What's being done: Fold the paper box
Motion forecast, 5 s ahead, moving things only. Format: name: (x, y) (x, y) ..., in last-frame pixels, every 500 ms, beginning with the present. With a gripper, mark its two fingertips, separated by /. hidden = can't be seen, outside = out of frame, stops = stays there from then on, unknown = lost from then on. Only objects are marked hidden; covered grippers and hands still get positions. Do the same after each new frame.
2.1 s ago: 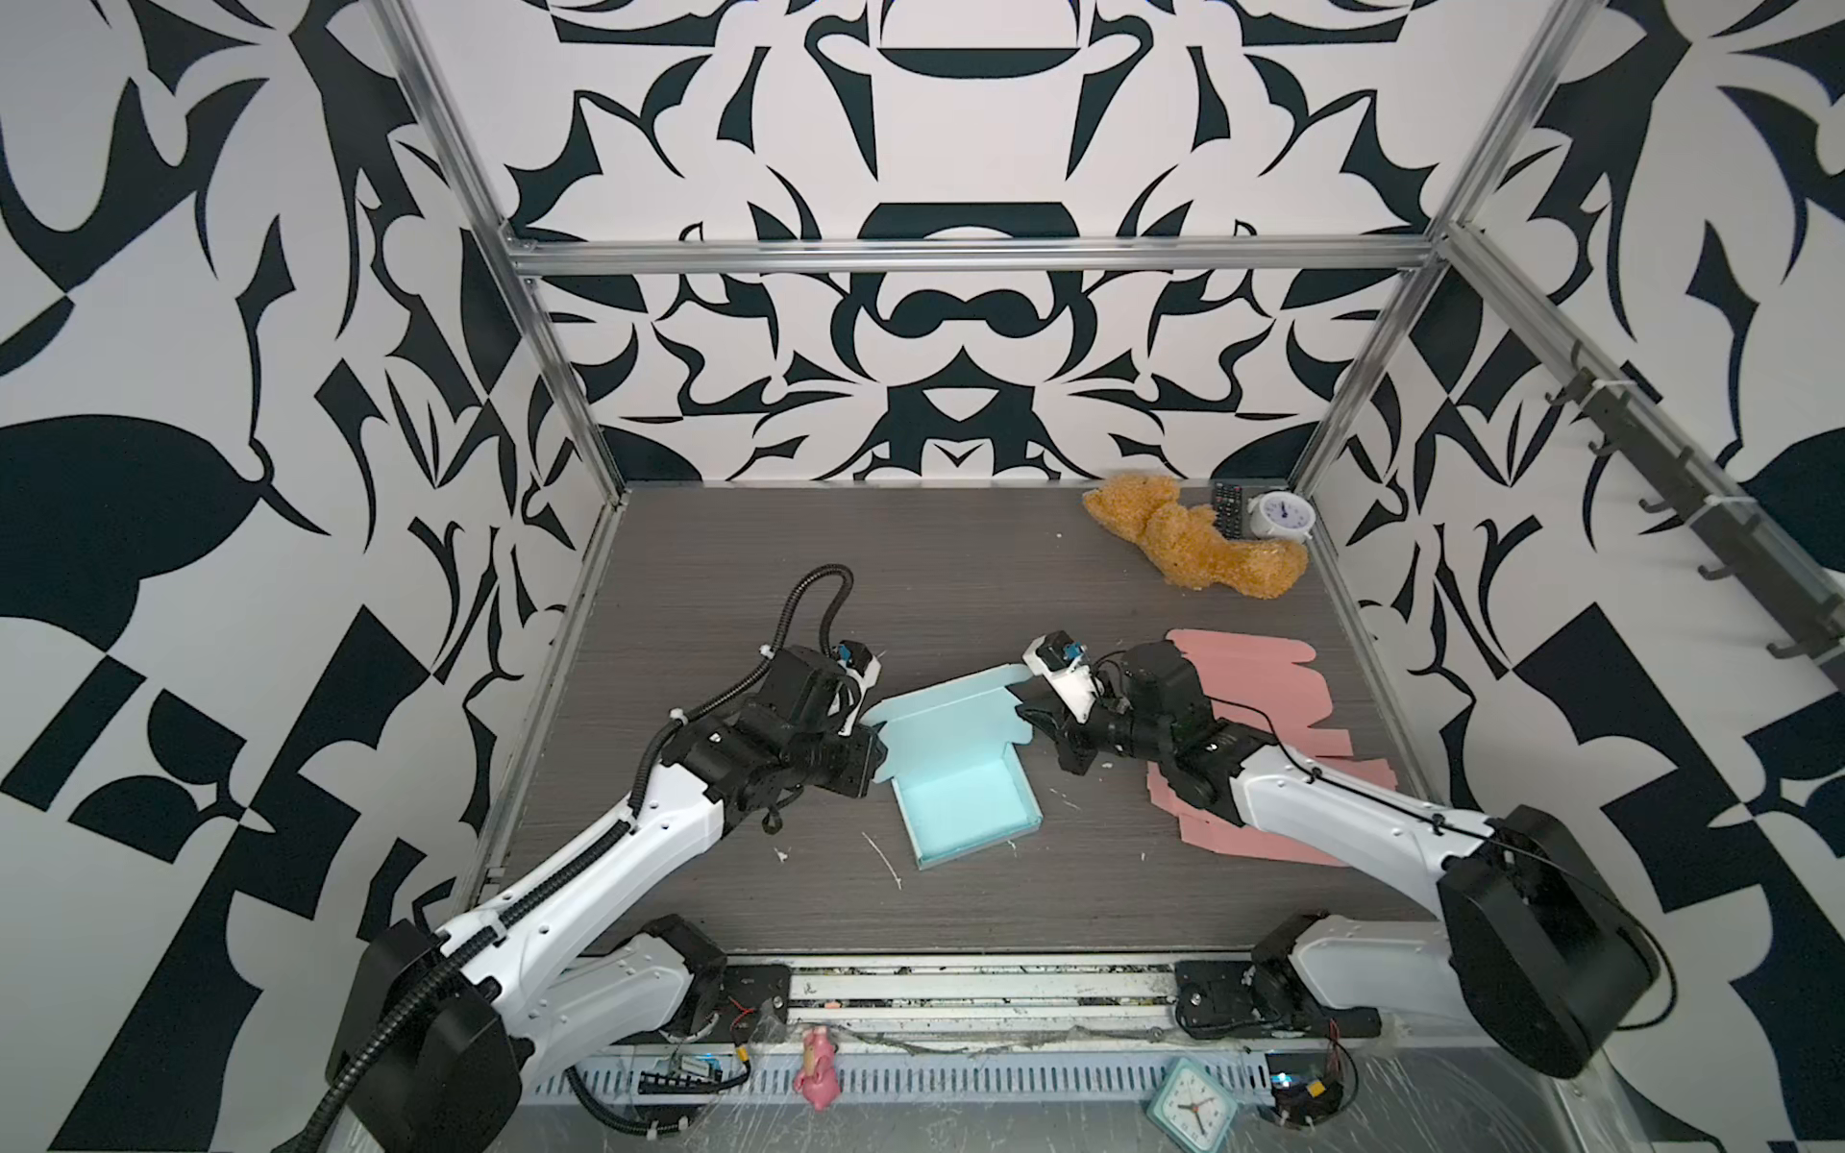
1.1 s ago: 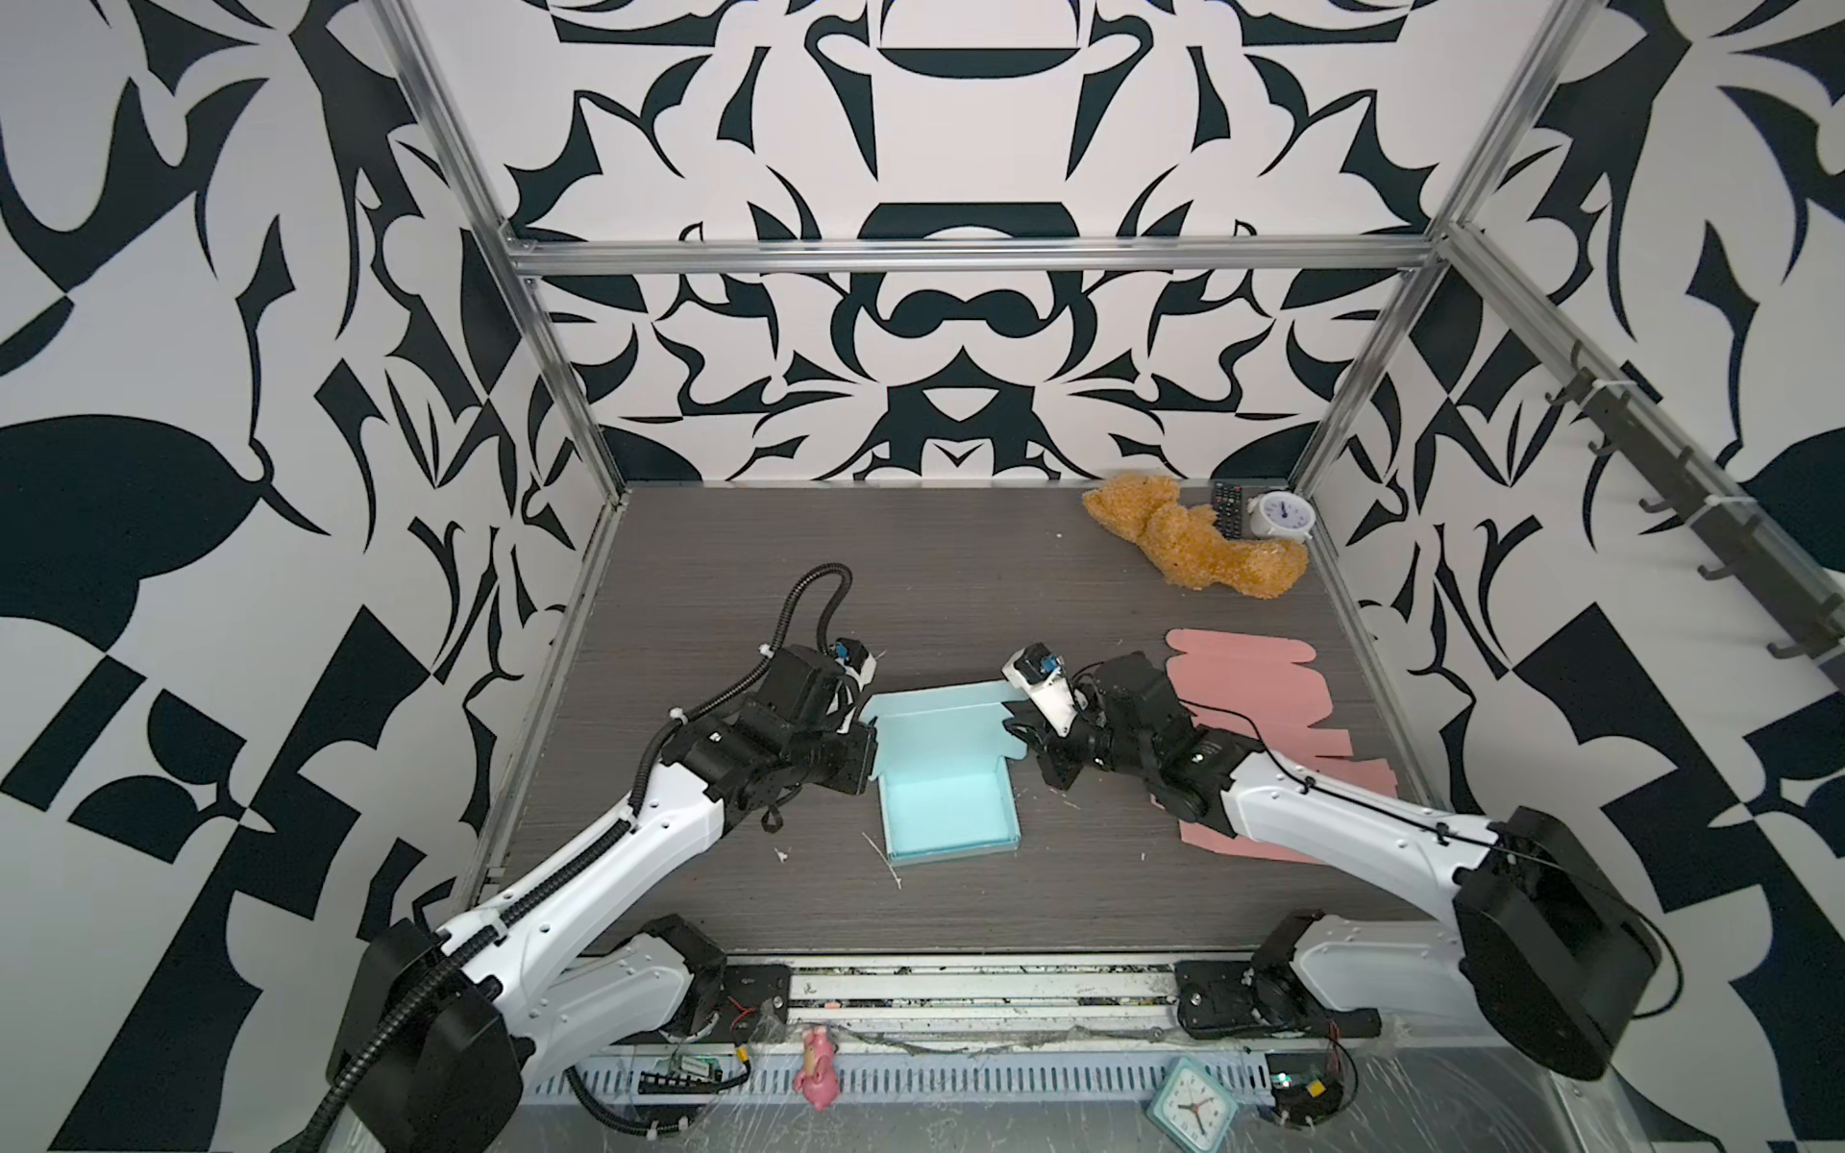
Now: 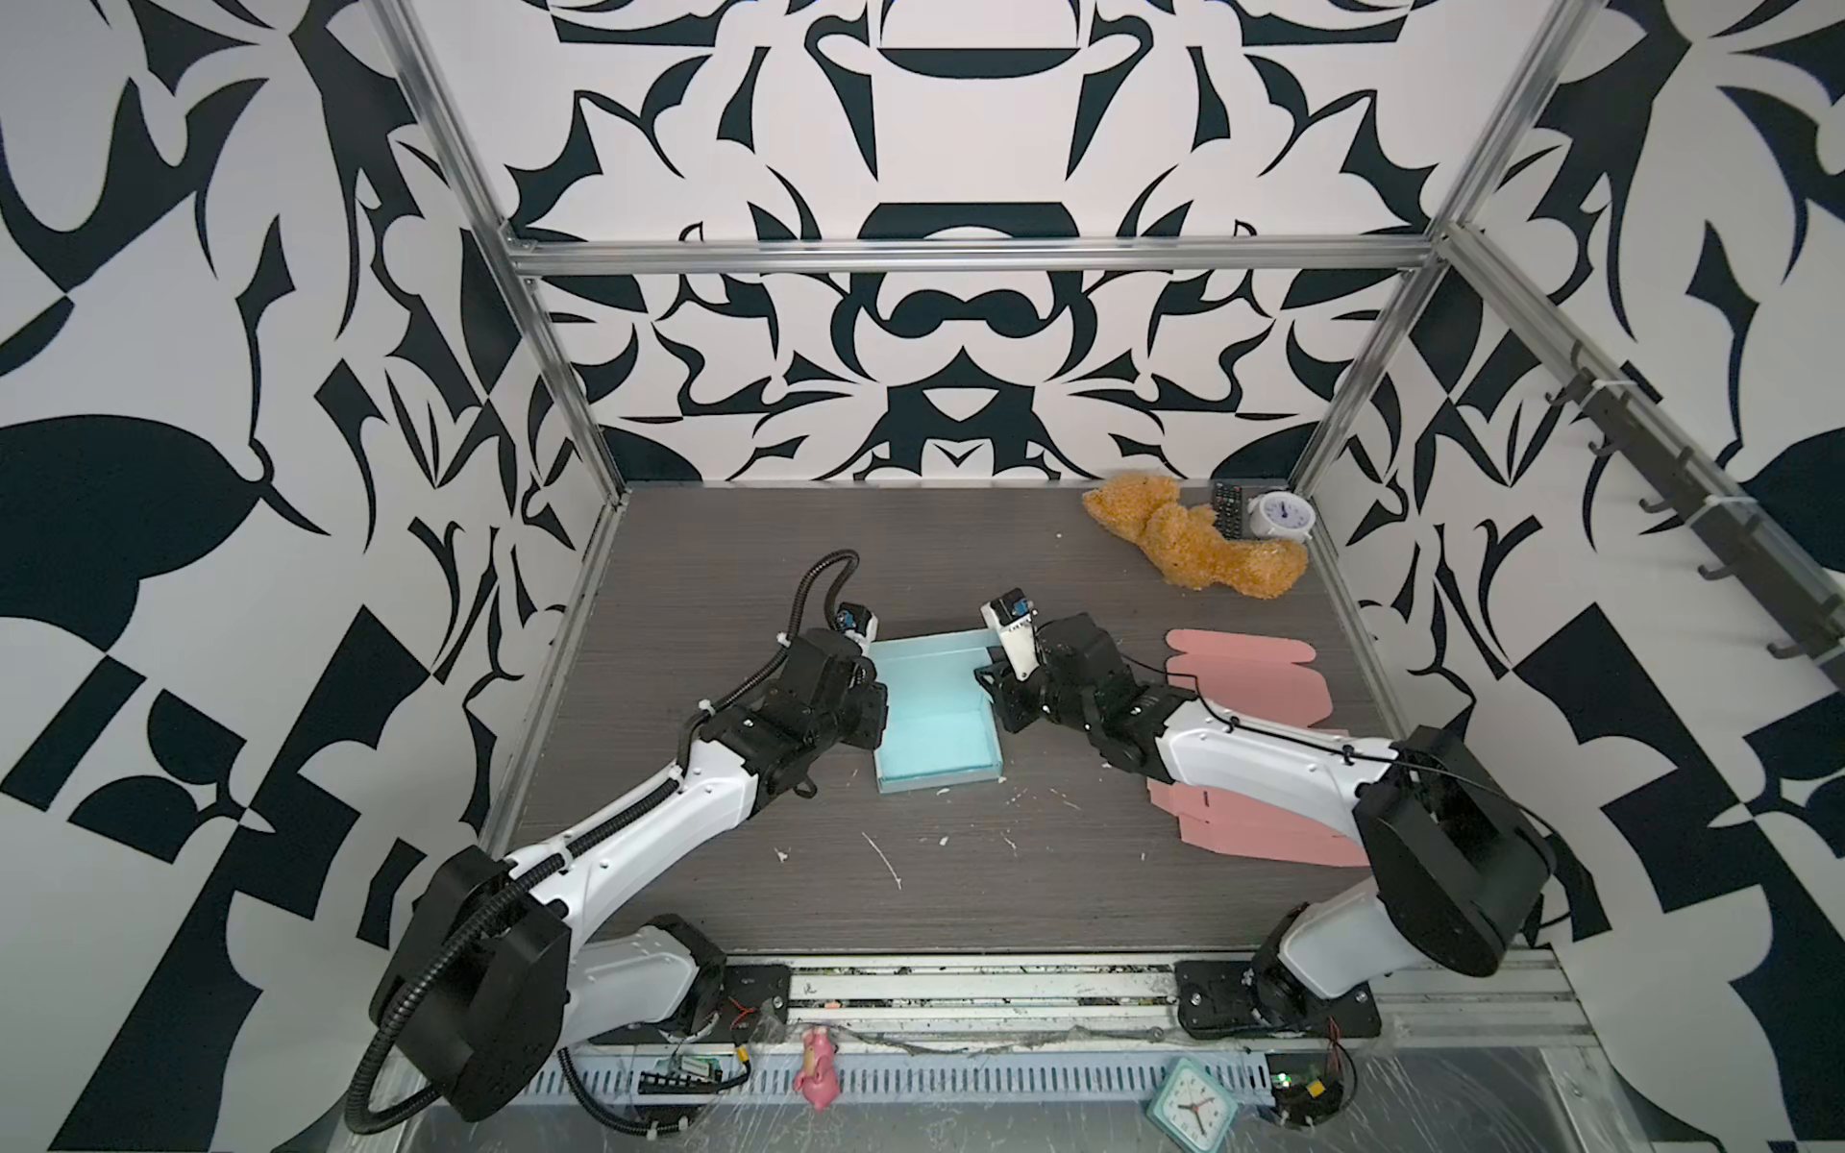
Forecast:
light blue paper box: (934, 709) (934, 712) (939, 719) (942, 723) (940, 730) (940, 735) (941, 739) (948, 743) stops
robot's left gripper: (872, 690)/(878, 692) (869, 692)/(875, 694) (875, 703)/(880, 705) (881, 711)/(886, 713) (875, 717)/(881, 718) (873, 725)/(878, 726) (877, 736)/(881, 738) (888, 743)/(892, 744) stops
robot's right gripper: (974, 675)/(987, 667) (971, 674)/(983, 668) (974, 682)/(986, 675) (978, 693)/(992, 685) (971, 703)/(989, 693) (969, 709)/(987, 699) (976, 732)/(994, 721) (983, 753)/(1013, 732) (1001, 773)/(1038, 743) (1011, 764)/(1050, 725) (986, 717)/(1037, 681)

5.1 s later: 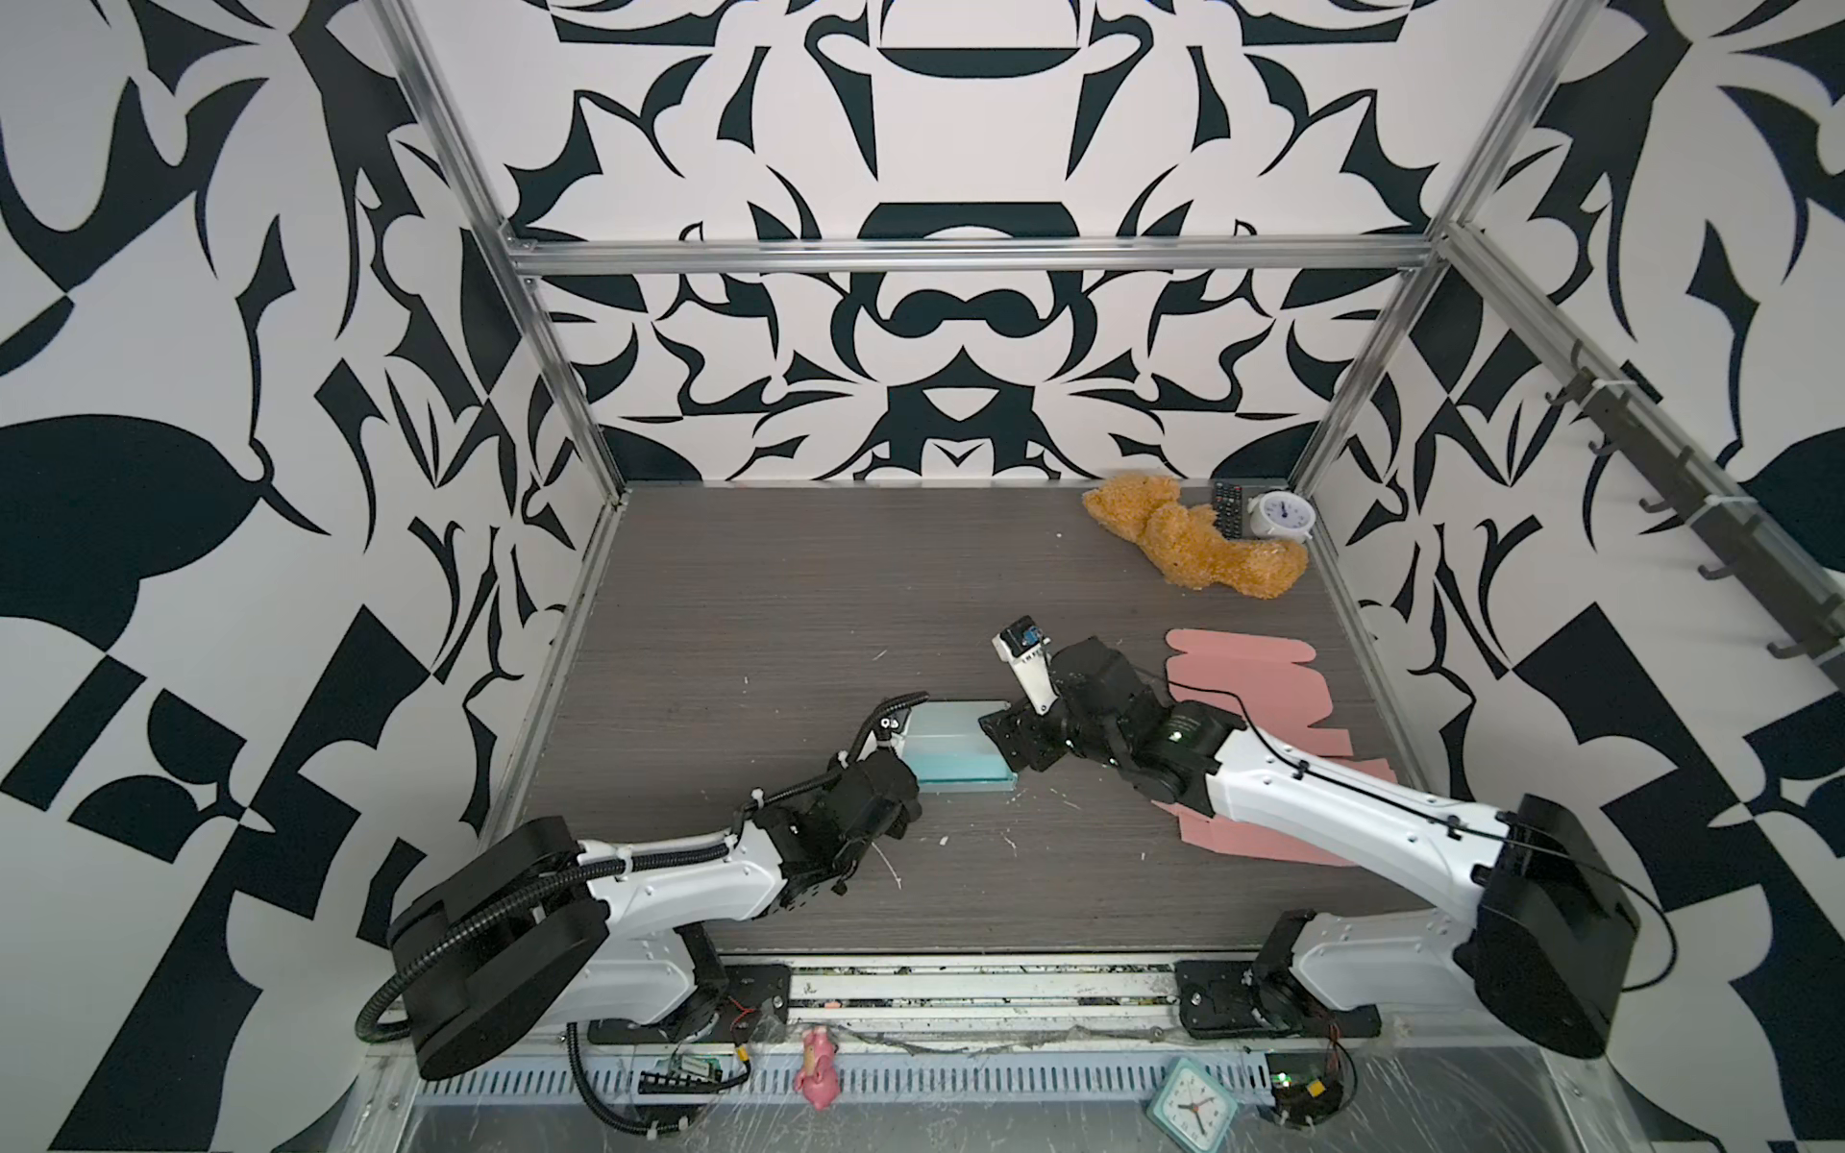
robot's left gripper: (890, 755)/(898, 758) (877, 760)/(922, 777) (845, 793)/(909, 812) (856, 753)/(927, 770) (856, 731)/(922, 736) (862, 745)/(915, 749) (870, 748)/(914, 751) (876, 748)/(915, 751) (870, 749)/(917, 753) (875, 766)/(921, 773) (881, 793)/(928, 801)
robot's right gripper: (982, 724)/(1031, 688) (978, 733)/(1027, 699) (977, 736)/(1025, 703) (982, 745)/(1029, 711) (987, 746)/(1035, 713) (994, 752)/(1042, 720) (996, 755)/(1044, 722) (998, 754)/(1046, 723) (1010, 743)/(1059, 713) (1005, 768)/(1052, 741) (993, 796)/(1039, 770)

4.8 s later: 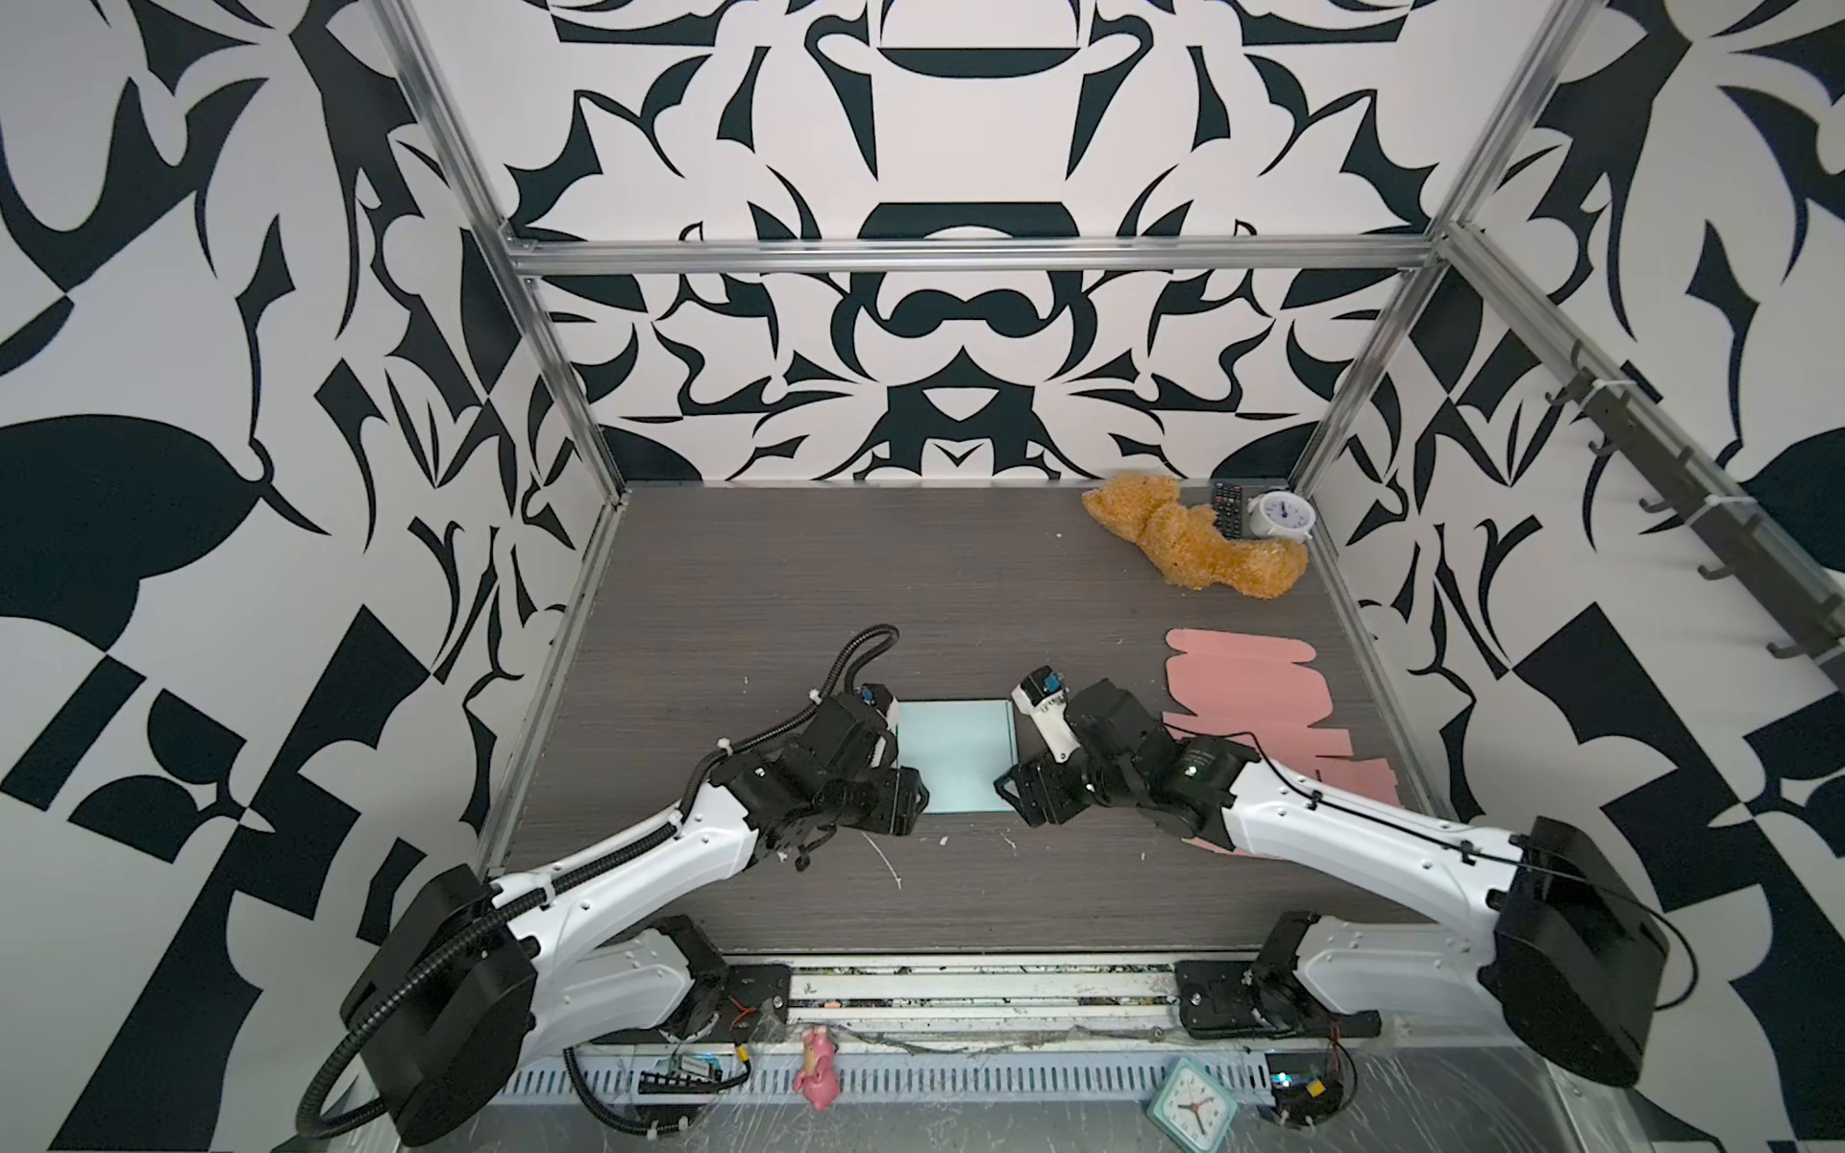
robot's right gripper: (996, 788)/(1042, 762) (989, 799)/(1037, 773) (983, 808)/(1033, 781) (977, 820)/(1025, 792) (969, 830)/(1017, 800) (970, 829)/(1018, 800) (971, 829)/(1018, 799) (972, 827)/(1019, 797) (975, 829)/(1022, 799) stops

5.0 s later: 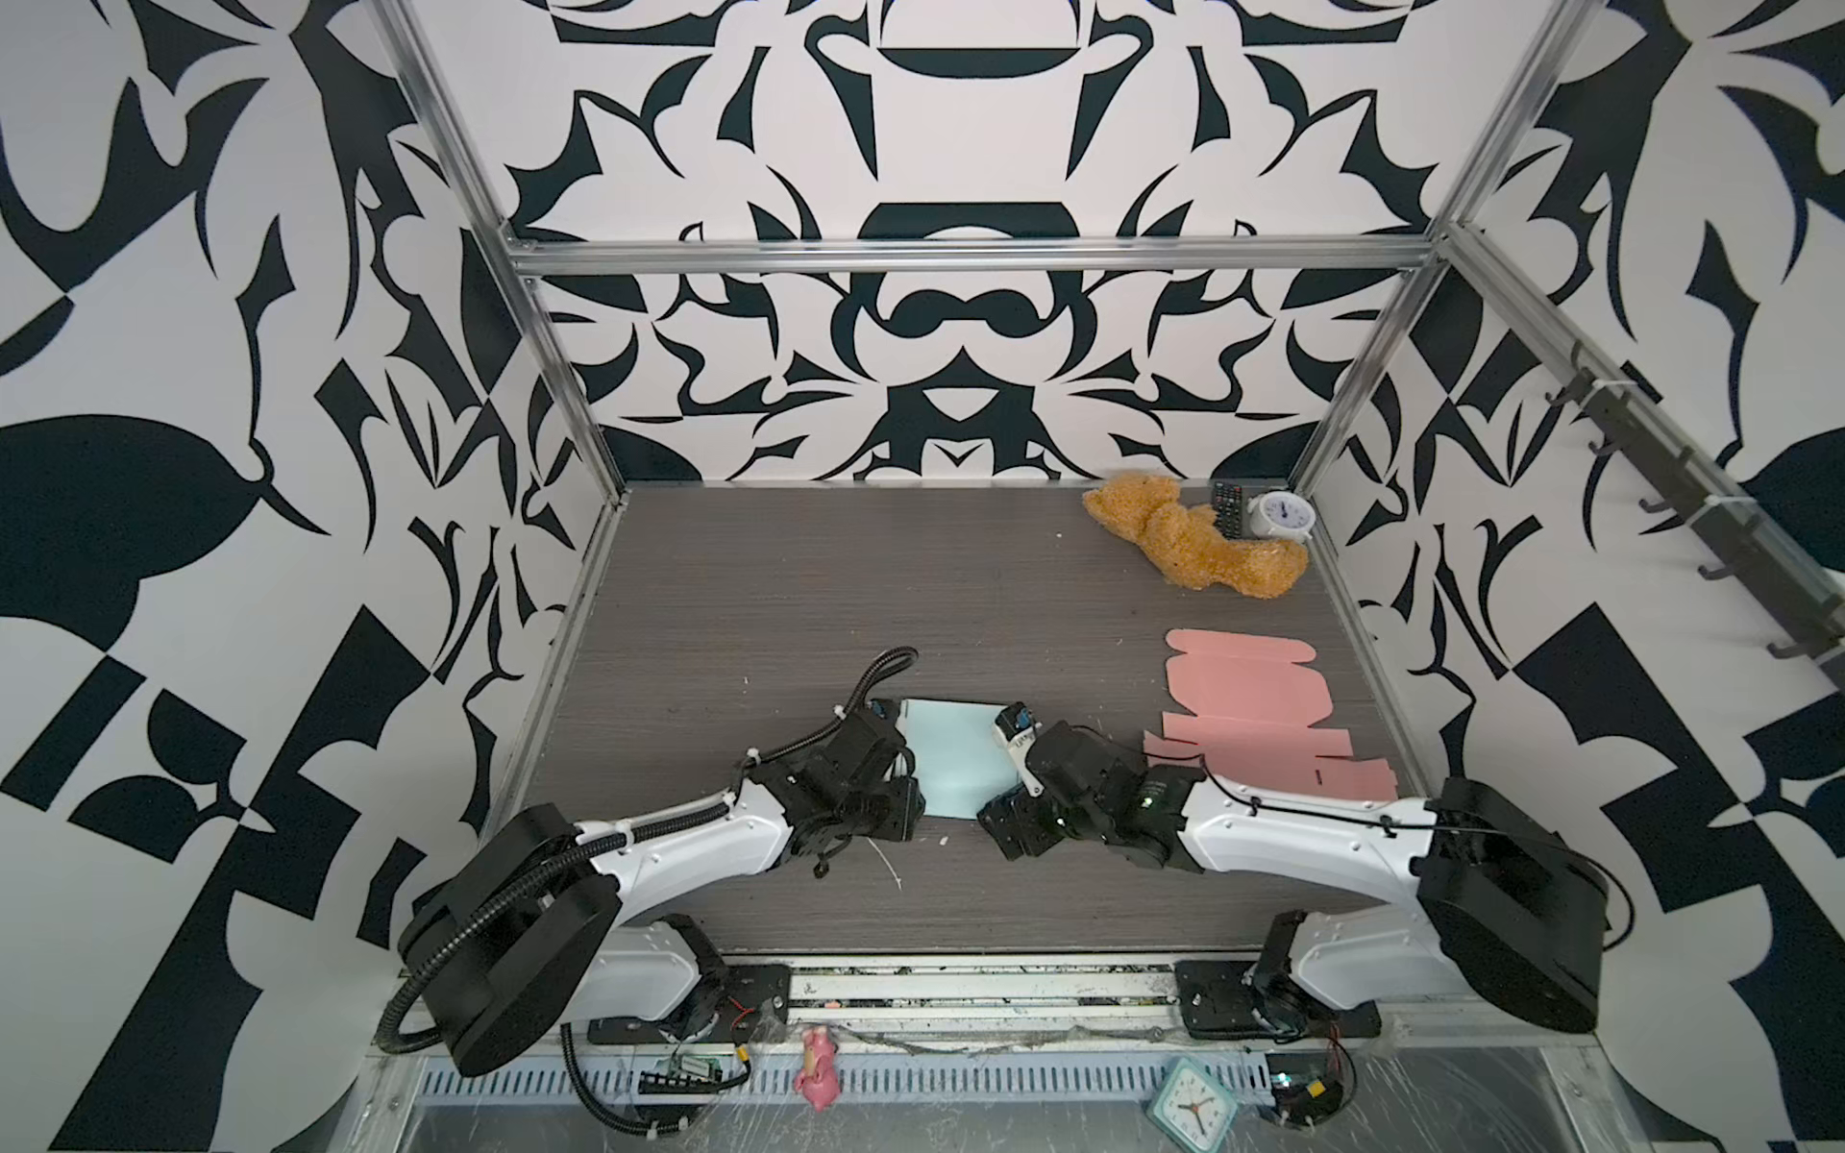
light blue paper box: (957, 758) (960, 758) (960, 760) (960, 761) (946, 759) (930, 762) (916, 768) (913, 770) (920, 773) stops
robot's left gripper: (891, 802)/(922, 806) (888, 802)/(919, 806) (872, 793)/(905, 799) (864, 766)/(896, 770) (859, 758)/(890, 761) (845, 744)/(874, 742) (844, 732)/(871, 728) (857, 742)/(885, 737) (866, 758)/(894, 753) (871, 772)/(899, 767) (877, 778)/(903, 774)
robot's right gripper: (980, 819)/(1030, 787) (975, 814)/(1027, 779) (975, 797)/(1030, 767) (976, 779)/(1031, 758) (953, 765)/(1005, 746) (914, 740)/(964, 719) (885, 733)/(930, 710) (899, 715)/(949, 687) (968, 762)/(1017, 733) (980, 805)/(1018, 782) (978, 813)/(1004, 796)

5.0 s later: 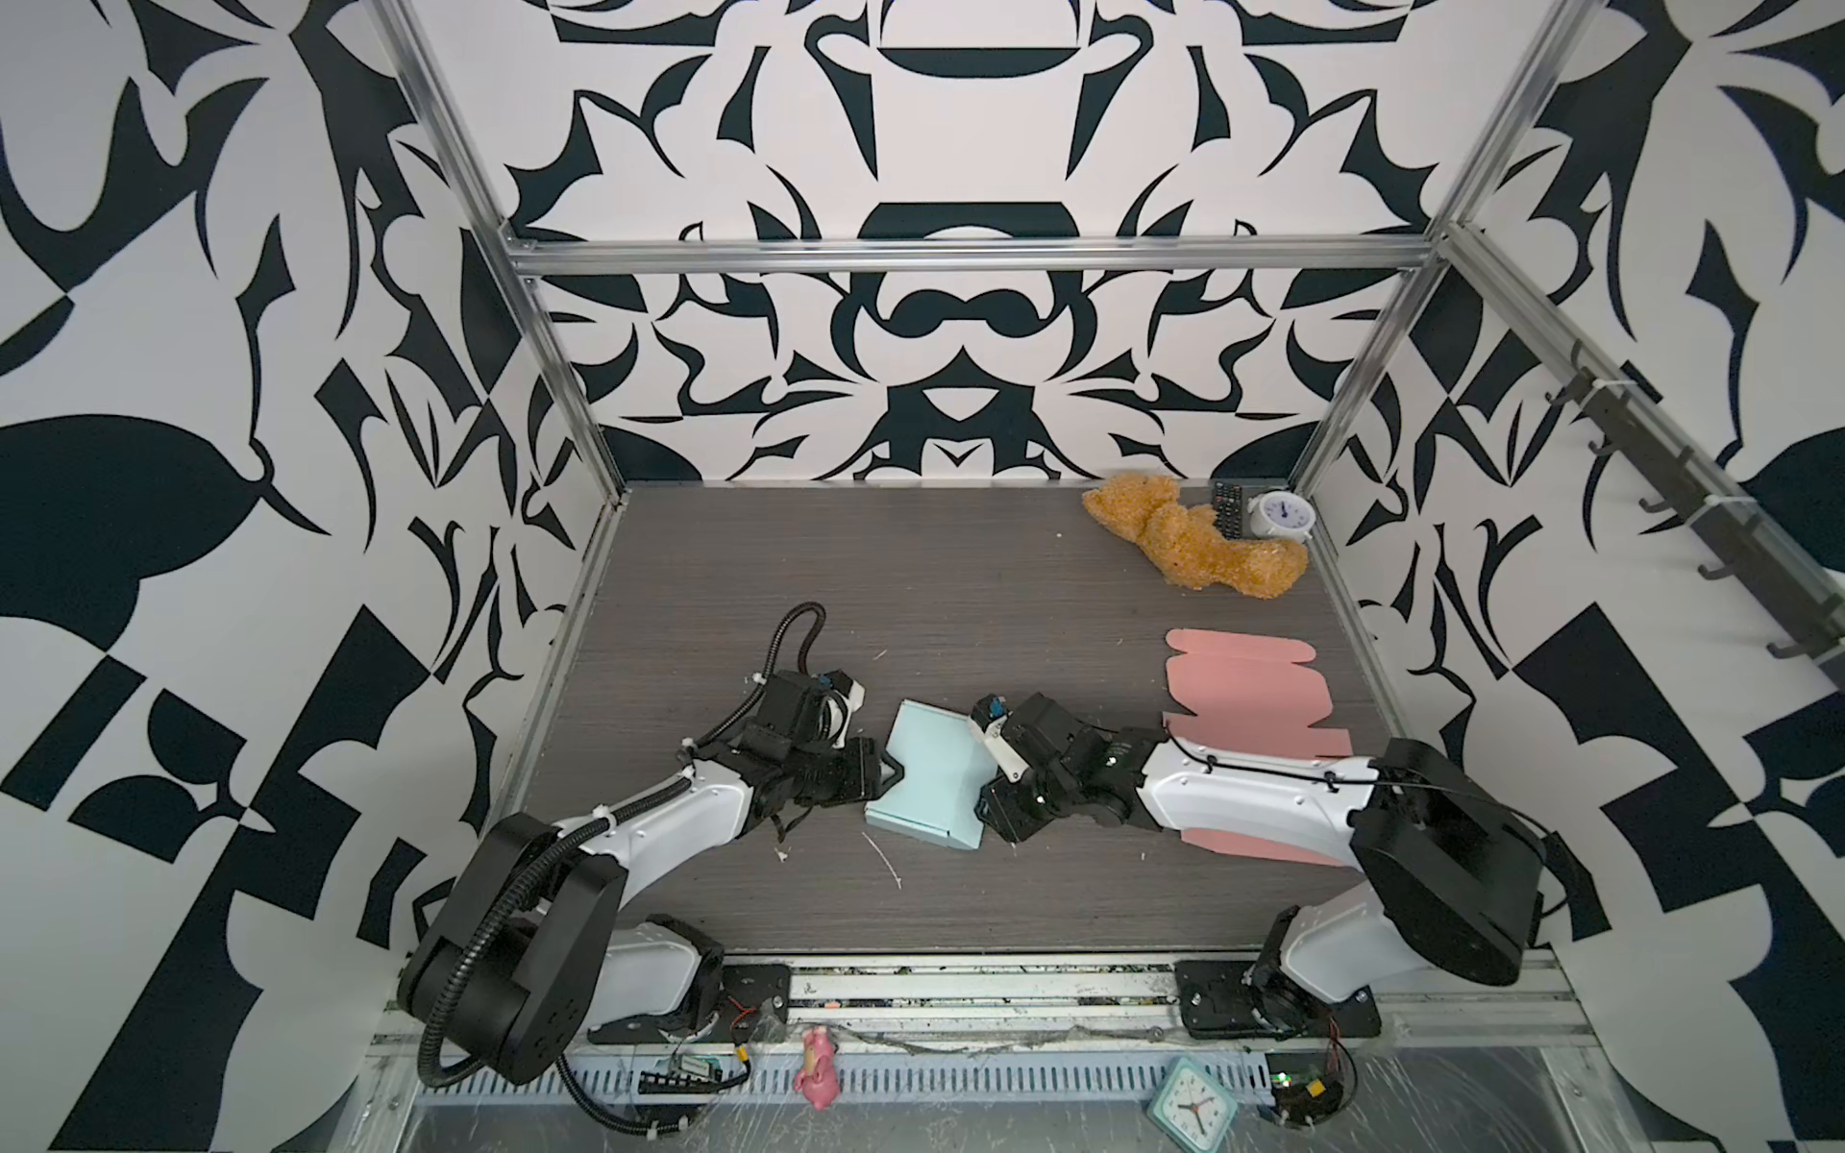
robot's left gripper: (877, 778)/(903, 774) (880, 784)/(903, 780) (882, 783)/(904, 779) (878, 786)/(900, 782) (873, 781)/(895, 777) (878, 789)/(899, 786) (883, 804)/(905, 801) (882, 811)/(903, 807) (883, 813)/(905, 809) (872, 820)/(902, 815) (849, 787)/(890, 780)
robot's right gripper: (978, 813)/(1004, 796) (975, 816)/(996, 802) (970, 817)/(991, 803) (962, 817)/(985, 803) (952, 813)/(975, 800) (964, 818)/(975, 813) (979, 828)/(982, 827) (973, 831)/(974, 830) (969, 830)/(970, 830) (970, 838)/(972, 837) (1001, 795)/(1002, 795)

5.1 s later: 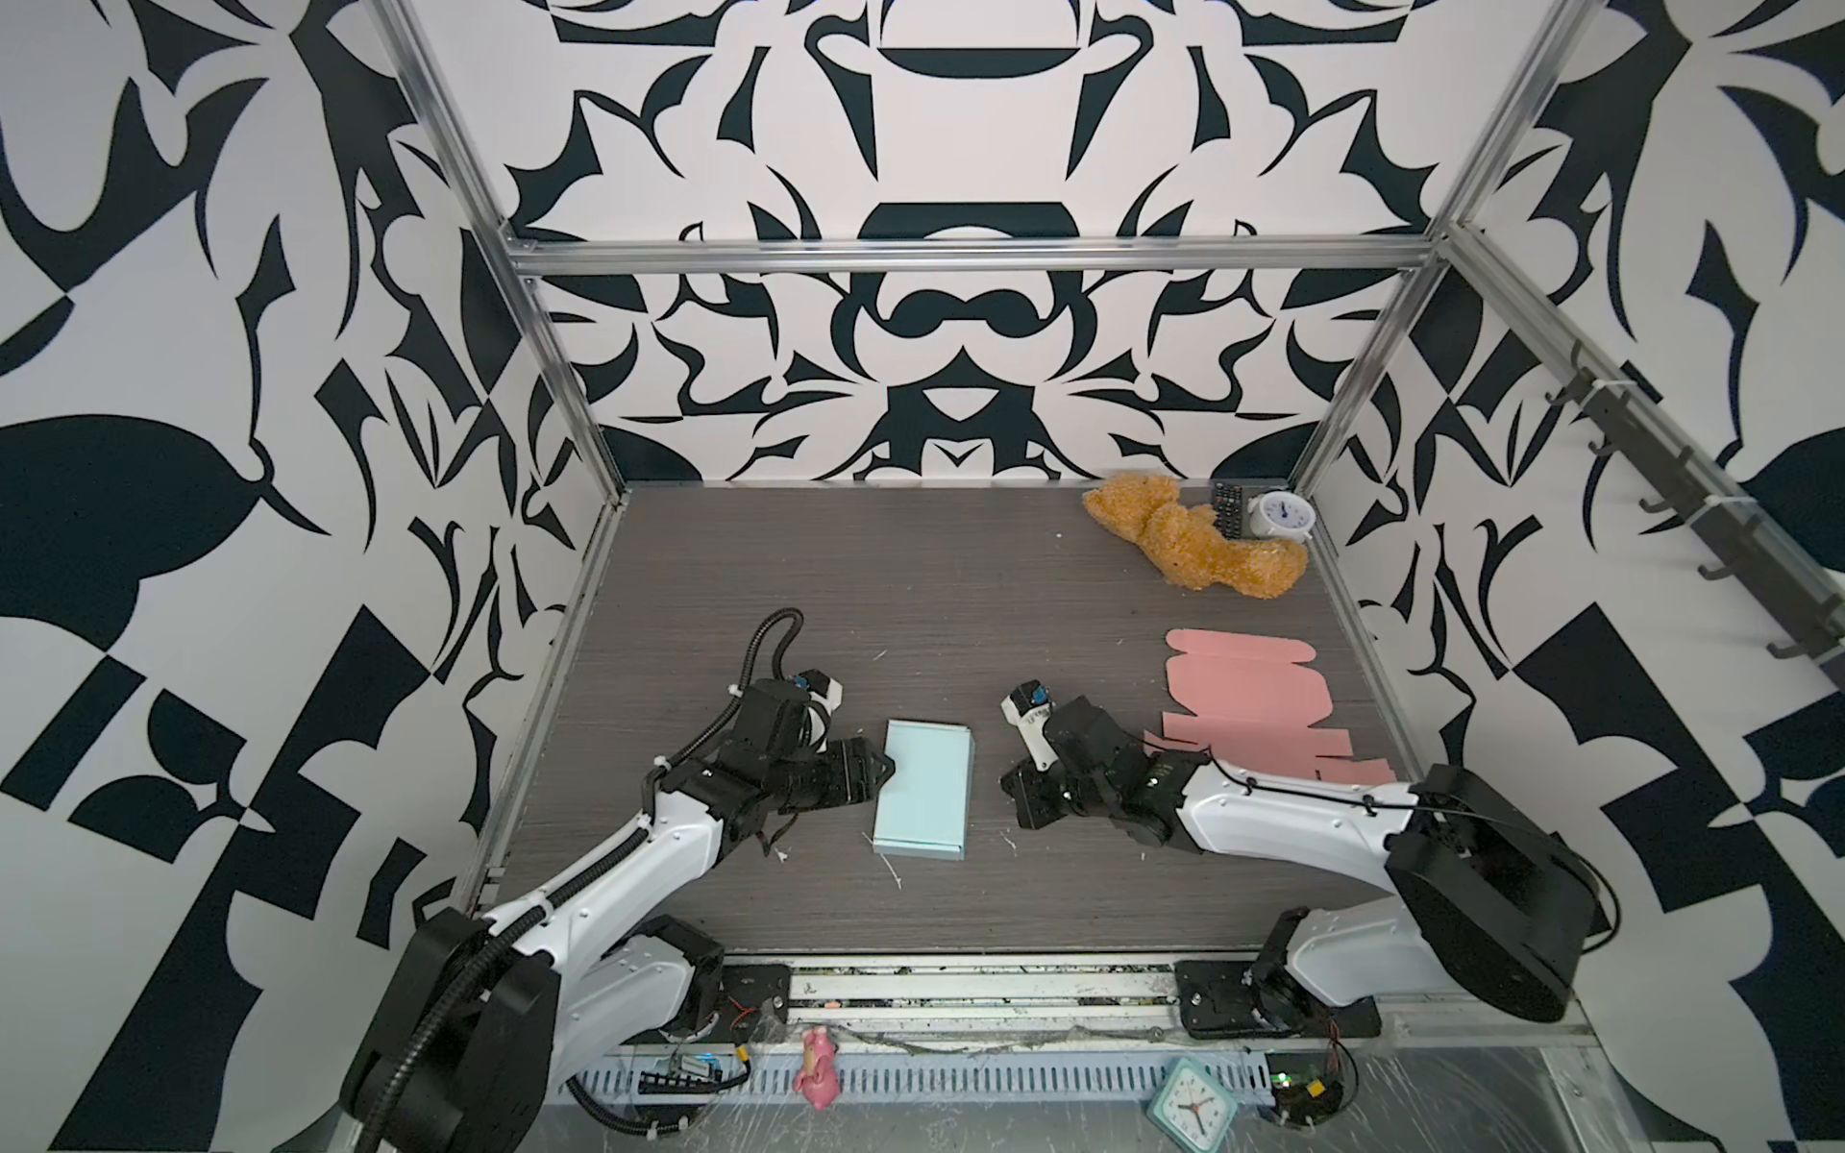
light blue paper box: (922, 790) (922, 790) (927, 787) (931, 785) (934, 784) (934, 784) (934, 784) (937, 784) (939, 784) (946, 792) (959, 800)
robot's left gripper: (852, 774)/(893, 767) (872, 758)/(907, 750) (883, 755)/(913, 748) (891, 756)/(919, 749) (895, 752)/(923, 746) (888, 747)/(922, 741) (881, 786)/(922, 785) (896, 847)/(938, 852) (903, 863)/(946, 866) (905, 855)/(945, 858) (904, 847)/(942, 850)
robot's right gripper: (1004, 782)/(1005, 782) (992, 759)/(993, 758) (972, 744)/(973, 743) (967, 745)/(968, 744) (975, 748)/(976, 748) (998, 770)/(1009, 766) (960, 728)/(1000, 706) (919, 724)/(960, 701) (917, 731)/(947, 714) (936, 742)/(965, 727) (962, 765)/(992, 750)

